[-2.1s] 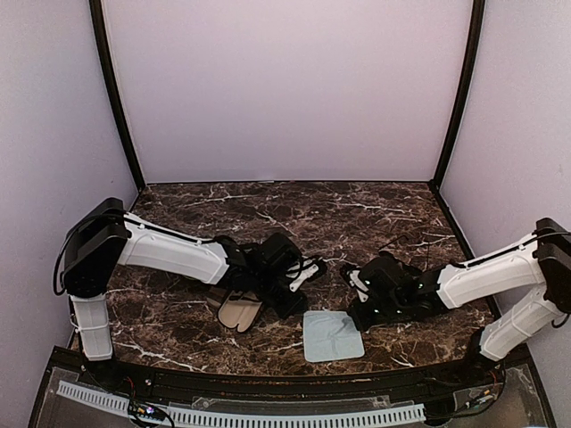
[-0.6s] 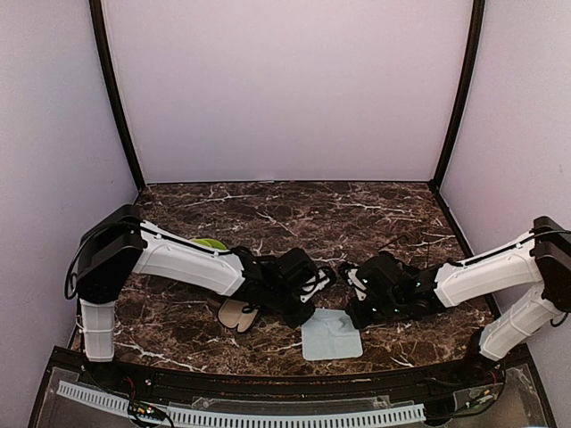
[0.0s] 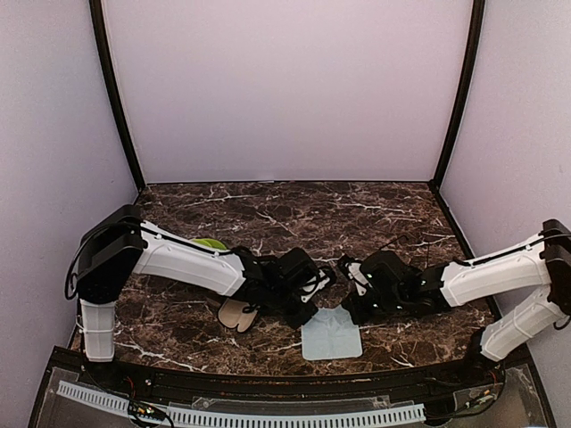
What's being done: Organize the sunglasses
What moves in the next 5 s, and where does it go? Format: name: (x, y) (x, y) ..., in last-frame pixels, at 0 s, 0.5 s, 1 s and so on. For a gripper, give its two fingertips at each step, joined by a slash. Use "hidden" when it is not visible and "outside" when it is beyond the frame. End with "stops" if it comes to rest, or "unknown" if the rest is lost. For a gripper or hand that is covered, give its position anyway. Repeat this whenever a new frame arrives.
robot's left gripper: (310, 315)/(311, 316) (308, 328)/(309, 328) (310, 332)/(311, 333) (307, 334)/(311, 340) (307, 336)/(311, 344) (304, 331)/(313, 342) (303, 326)/(310, 333) (303, 333)/(309, 338) (304, 336)/(307, 340) (307, 337)/(308, 338) (309, 339)/(309, 340)
robot's right gripper: (343, 304)/(344, 303) (347, 309)/(348, 309) (350, 320)/(351, 320) (350, 326)/(350, 325) (351, 329)/(351, 328) stops

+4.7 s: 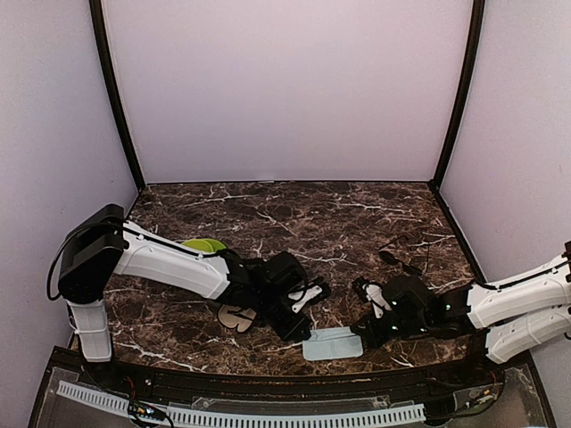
robot's left gripper: (308, 337)/(308, 337) (309, 341)/(309, 341) (308, 342)/(308, 343) (306, 343)/(309, 346) (305, 347)/(309, 352) (303, 353)/(307, 359) (304, 346)/(310, 355) (312, 349)/(314, 353) (310, 356)/(312, 359) (301, 320)/(308, 329) (261, 285)/(274, 294)
robot's right gripper: (352, 328)/(352, 328) (352, 332)/(353, 332) (353, 333)/(353, 333) (353, 337)/(355, 336) (353, 342)/(356, 340) (354, 348)/(358, 345) (357, 341)/(365, 337) (355, 340)/(358, 339) (358, 351)/(360, 350) (358, 339)/(360, 338) (358, 338)/(360, 337)

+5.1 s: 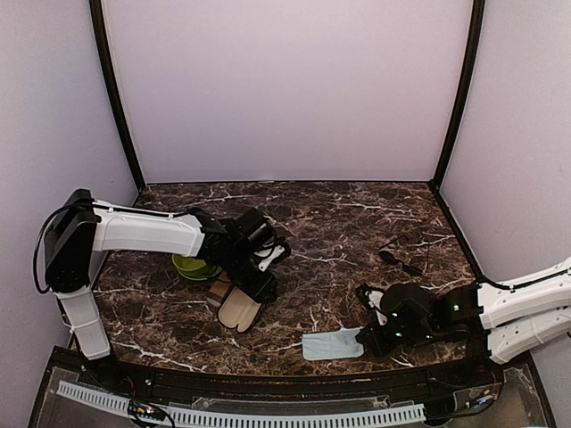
light blue cleaning cloth: (333, 344) (333, 344) (333, 344) (333, 344) (333, 344) (333, 344) (333, 344) (333, 344) (333, 342) (330, 332) (306, 303)
open black glasses case with tan lining: (244, 305) (253, 293) (269, 294) (281, 297) stops
robot's left gripper: (263, 291)/(274, 299) (280, 294)/(282, 295) (298, 314)/(298, 317) (293, 308)/(296, 324) (288, 299)/(297, 315) (291, 321)/(302, 332) (299, 328)/(309, 339) (303, 333)/(308, 339) (306, 338)/(306, 339) (309, 325)/(309, 325) (287, 299)/(287, 299)
robot's right gripper: (357, 338)/(359, 337) (356, 335)/(359, 334) (360, 329)/(362, 328) (359, 329)/(365, 327) (355, 332)/(362, 328) (353, 331)/(358, 328) (353, 331)/(358, 328) (354, 331)/(358, 329) (356, 329)/(357, 329) (346, 311)/(346, 311) (321, 280)/(321, 280)

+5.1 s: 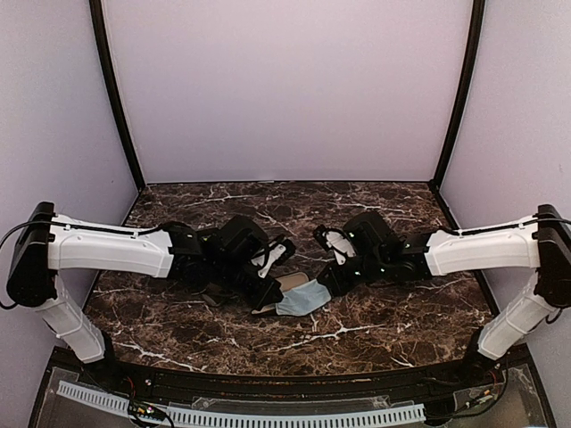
light blue cleaning cloth: (302, 299) (290, 297) (285, 295) (284, 297) stops
robot's left gripper: (280, 298)/(281, 299) (259, 295)/(260, 295) (257, 292)/(257, 292) (257, 298)/(258, 299) (256, 304)/(257, 305) (257, 304)/(258, 304) (258, 305)/(258, 305) (253, 302)/(262, 308) (252, 279)/(267, 288) (269, 282)/(283, 293) (273, 283)/(288, 296)
robot's right gripper: (319, 280)/(319, 280) (307, 278)/(308, 278) (304, 274)/(304, 274) (302, 279)/(303, 279) (302, 281)/(302, 281) (303, 287)/(304, 287) (303, 287)/(304, 286) (300, 287)/(307, 284) (350, 246)/(364, 243) (417, 242)/(435, 246) (421, 259)/(430, 261)

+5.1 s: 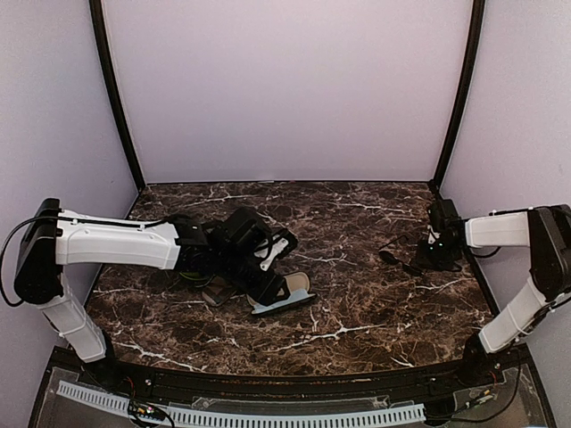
dark thin-framed sunglasses: (404, 256) (402, 252) (365, 260) (341, 267) (339, 270) (337, 274) (332, 281) (330, 283) (328, 284) (327, 279) (324, 271)
robot's left gripper: (273, 284)/(288, 297) (275, 281)/(290, 293) (295, 259)/(312, 274) (312, 258)/(324, 285) (326, 285)/(333, 311) (326, 288)/(332, 316) (317, 285)/(323, 313) (317, 293)/(320, 314) (317, 295)/(319, 310) (305, 281)/(320, 315) (289, 282)/(309, 282)
robot's right gripper: (421, 262)/(428, 264) (421, 260)/(422, 260) (381, 249)/(382, 249) (354, 262)/(355, 262) (352, 263)/(352, 262) (346, 265)/(347, 265) (342, 275)/(343, 274) (341, 278)/(342, 277) (341, 278)/(341, 278) (341, 272)/(342, 272) (338, 258)/(338, 257)

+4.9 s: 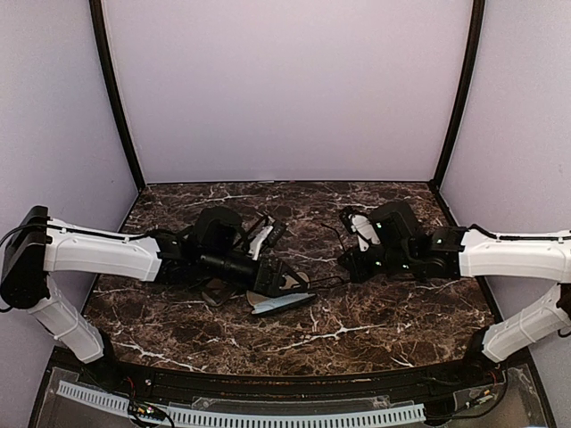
dark thin-framed sunglasses: (324, 270) (324, 274) (324, 268) (325, 267) (326, 266) (325, 266) (327, 270) (328, 274) (325, 277) (322, 280) (317, 282)
robot's left gripper: (286, 283)/(306, 287) (299, 280)/(316, 272) (301, 288)/(318, 278) (303, 294)/(320, 283) (310, 294)/(320, 286) (311, 293)/(321, 286) (306, 298)/(317, 294) (305, 293)/(316, 291) (302, 296)/(314, 295) stops
robot's right gripper: (338, 262)/(339, 261) (338, 253)/(338, 253) (341, 249)/(341, 249) (346, 247)/(347, 247) (347, 247)/(347, 247) (346, 247)/(348, 247) (332, 249)/(351, 246) (335, 252)/(354, 248) (321, 263)/(341, 257) (315, 276)/(334, 268) (312, 281)/(331, 272)

